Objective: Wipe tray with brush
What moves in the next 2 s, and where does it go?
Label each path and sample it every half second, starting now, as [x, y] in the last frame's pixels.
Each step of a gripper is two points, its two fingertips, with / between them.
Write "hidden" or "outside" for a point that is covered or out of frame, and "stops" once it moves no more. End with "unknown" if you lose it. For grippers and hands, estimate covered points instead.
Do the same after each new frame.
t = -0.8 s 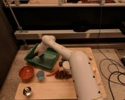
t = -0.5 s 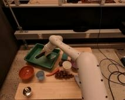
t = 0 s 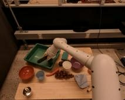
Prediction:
black brush: [45, 58] [38, 62] [31, 58] [34, 54] [38, 52]
robot's right gripper: [44, 59]/[44, 58] [38, 63]/[37, 62] [31, 58]/[30, 58] [31, 52]/[31, 52] [41, 52]/[40, 52]

